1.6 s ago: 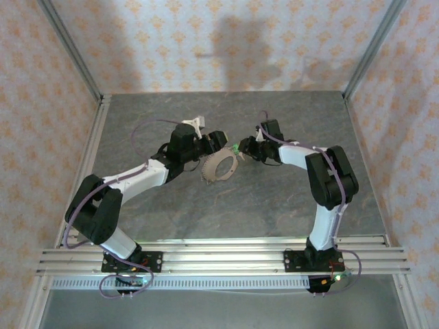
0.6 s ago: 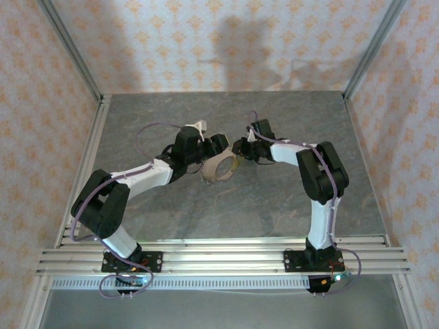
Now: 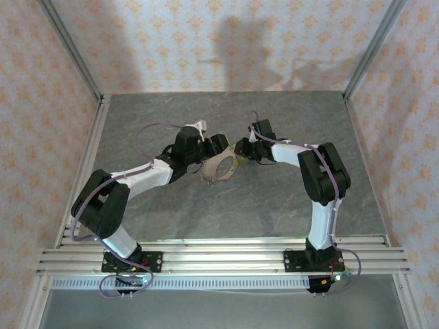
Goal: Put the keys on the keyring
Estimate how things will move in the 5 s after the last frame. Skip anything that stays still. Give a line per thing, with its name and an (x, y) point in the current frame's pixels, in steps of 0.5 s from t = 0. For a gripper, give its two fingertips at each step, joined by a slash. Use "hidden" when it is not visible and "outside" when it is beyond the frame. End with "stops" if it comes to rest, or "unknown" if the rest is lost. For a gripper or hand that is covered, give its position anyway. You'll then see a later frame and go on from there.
metal keyring disc with small rings: (219, 165) (219, 165) (219, 164) (213, 168) (203, 174) (202, 175) (202, 175) (202, 175) (202, 175) (204, 176) (207, 179)
key with green tag: (237, 150) (237, 150) (236, 150) (230, 153) (222, 161) (222, 164) (222, 164) (222, 166) (221, 165) (225, 170) (231, 175)
robot's left gripper: (217, 145)/(227, 140) (217, 145)/(227, 140) (218, 145)/(228, 140) (218, 145)/(228, 140) (218, 144)/(228, 140) (214, 149)/(224, 144) (213, 150)/(223, 145) (214, 150)/(223, 145) (213, 150)/(223, 145) (213, 150)/(223, 145) (214, 163)/(222, 159)
robot's right gripper: (236, 150)/(240, 152) (236, 149)/(240, 150) (234, 148)/(238, 150) (233, 151)/(236, 152) (226, 164)/(226, 164) (228, 156)/(234, 157) (222, 156)/(228, 157) (220, 159)/(226, 160) (219, 158)/(222, 159) (224, 161)/(224, 162) (234, 168)/(234, 168)

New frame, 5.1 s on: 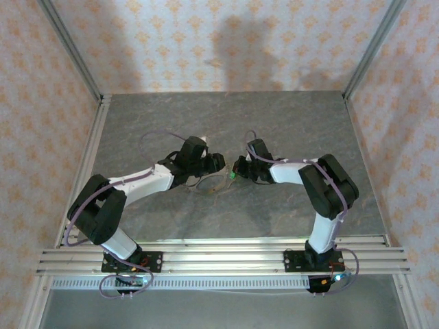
metal keyring disc with small rings: (208, 180) (210, 181) (211, 181) (212, 181) (213, 180) (214, 180) (218, 178) (239, 161) (241, 148) (236, 147) (243, 145)
key with green tag: (232, 176) (234, 177) (236, 178) (237, 178) (237, 178) (238, 178) (242, 174) (244, 149) (244, 129) (242, 124) (242, 122)
robot's left gripper: (215, 164)/(223, 161) (220, 167)/(228, 168) (226, 172)/(233, 175) (228, 171)/(235, 175) (227, 174)/(234, 177) (230, 174)/(236, 177) (230, 173)/(236, 176) (222, 151)/(230, 153) (220, 129)/(230, 130) (220, 119)/(231, 122) (224, 121)/(234, 127)
robot's right gripper: (234, 169)/(234, 169) (237, 169)/(237, 170) (239, 170)/(239, 170) (239, 170)/(239, 170) (240, 170)/(240, 170) (240, 170)/(240, 170) (245, 167)/(245, 167) (245, 141)/(245, 141) (244, 113)/(244, 113) stops

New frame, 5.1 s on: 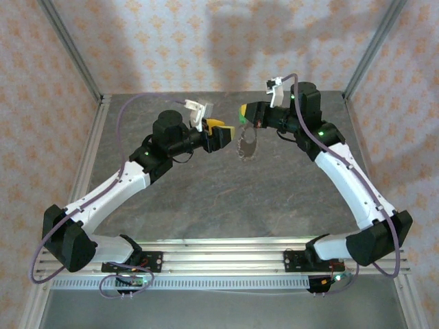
metal keyring disc with small rings: (247, 143) (244, 146) (236, 142) (240, 151) (234, 149) (245, 146) (241, 149) (244, 147) (240, 146) (238, 143) (245, 152)
key with green tag: (242, 120) (243, 117) (242, 120) (241, 122) (241, 121) (241, 122) (241, 121) (241, 121) (244, 117) (251, 117) (250, 129)
robot's left gripper: (224, 123)/(234, 129) (222, 125)/(231, 130) (235, 136)/(242, 142) (225, 130)/(235, 135) (231, 131)/(238, 136) (236, 129)/(242, 134) (239, 130)/(240, 130) (239, 128)/(240, 129) (241, 125)/(241, 125) (231, 119)/(231, 119) (230, 119)/(231, 119)
robot's right gripper: (242, 109)/(242, 109) (246, 106)/(246, 106) (244, 107)/(244, 107) (242, 110)/(242, 110) (243, 109)/(243, 109) (243, 109)/(243, 109) (243, 109)/(243, 109) (243, 109)/(243, 109) (246, 107)/(246, 107) (258, 106)/(258, 106) (255, 118)/(255, 118)

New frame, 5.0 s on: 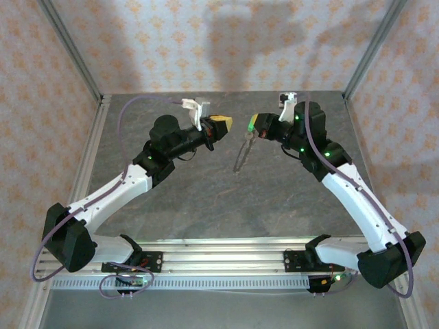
metal keyring disc with small rings: (244, 152) (252, 150) (252, 147) (249, 147) (241, 149) (242, 149) (248, 149) (246, 149) (243, 148) (241, 142) (240, 142)
key with green tag: (250, 129) (249, 125) (248, 122) (246, 121) (245, 122) (245, 121) (247, 121) (251, 121) (246, 126) (241, 121) (241, 124)
robot's left gripper: (230, 119)/(231, 119) (228, 122)/(234, 126) (232, 128)/(239, 133) (236, 126)/(242, 131) (238, 127)/(244, 133) (243, 127)/(244, 128) (245, 129)/(245, 129) (244, 128)/(244, 128) (241, 127)/(241, 127) (237, 116)/(237, 116) (240, 118)/(240, 118)
robot's right gripper: (255, 118)/(255, 118) (254, 114)/(254, 114) (253, 111)/(253, 111) (252, 110)/(252, 110) (250, 111)/(250, 111) (249, 112)/(249, 112) (254, 109)/(254, 109) (261, 111)/(261, 111) (269, 113)/(278, 117) (252, 116)/(258, 116) (245, 115)/(249, 115)

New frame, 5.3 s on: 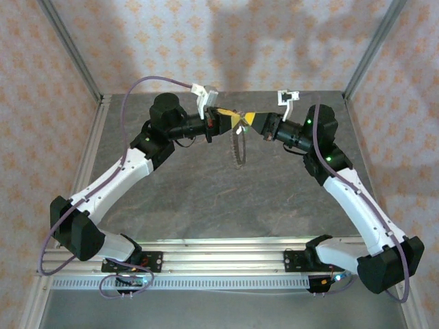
robot's left gripper: (238, 116)/(238, 116) (238, 116)/(238, 116) (237, 115)/(237, 115) (237, 112)/(237, 112) (238, 111)/(238, 111) (238, 111)/(238, 111) (238, 111)/(238, 111) (238, 111)/(238, 111) (237, 110)/(237, 110) (236, 109)/(236, 109) (226, 102)/(231, 108)
robot's right gripper: (247, 116)/(247, 116) (248, 121)/(248, 121) (253, 123)/(258, 122) (249, 107)/(251, 107) (242, 110)/(244, 109) (248, 106)/(251, 106) (246, 108)/(248, 107) (240, 110)/(242, 109) (240, 110)/(240, 109) (239, 108)/(239, 108) (242, 112)/(242, 112)

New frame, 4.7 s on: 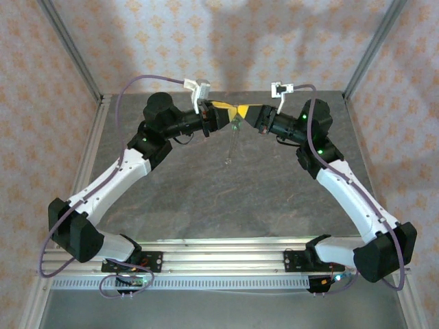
metal keyring disc with small rings: (233, 137) (245, 138) (243, 145) (242, 144) (240, 145) stops
key with green tag: (235, 125) (241, 126) (240, 138) (239, 136) stops
robot's left gripper: (233, 107)/(235, 109) (225, 103)/(230, 108) (232, 111)/(234, 115) (233, 114)/(235, 118) (233, 116)/(235, 120) (237, 120)/(239, 124) (239, 122)/(241, 126) (231, 118)/(235, 123) (232, 113)/(235, 118) (236, 117)/(238, 120) (237, 118)/(238, 120)
robot's right gripper: (239, 108)/(239, 108) (243, 112)/(243, 111) (243, 121)/(243, 121) (242, 121)/(242, 121) (241, 119)/(241, 119) stops

